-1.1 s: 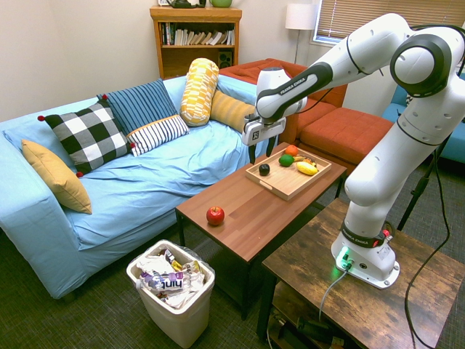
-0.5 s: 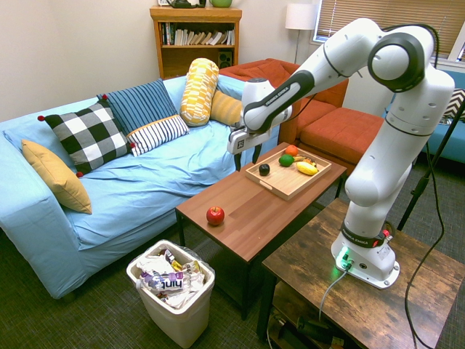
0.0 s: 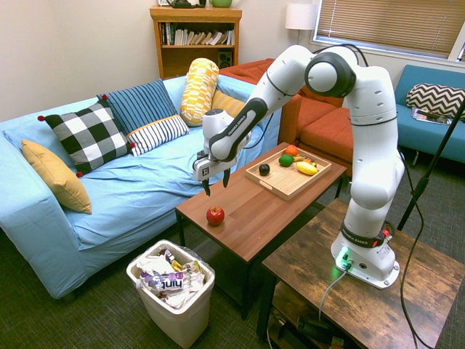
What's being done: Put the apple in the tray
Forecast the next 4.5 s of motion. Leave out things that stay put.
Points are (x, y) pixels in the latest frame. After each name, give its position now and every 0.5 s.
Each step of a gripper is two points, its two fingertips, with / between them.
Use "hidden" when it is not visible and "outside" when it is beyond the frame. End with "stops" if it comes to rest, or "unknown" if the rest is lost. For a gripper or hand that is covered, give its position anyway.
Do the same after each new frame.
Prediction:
red apple: (215, 216) (215, 216) (215, 216) (216, 216) (217, 205) (232, 169) (257, 165) (283, 162) (284, 170) (284, 172)
robot gripper: (209, 196)/(225, 188) (206, 209)/(223, 201) (208, 215)/(225, 207) (208, 221)/(225, 213) (209, 211)/(225, 203) (224, 173)/(240, 166) (249, 169)/(265, 164) (275, 165)/(290, 162) (276, 173)/(291, 170) (276, 174)/(291, 171)

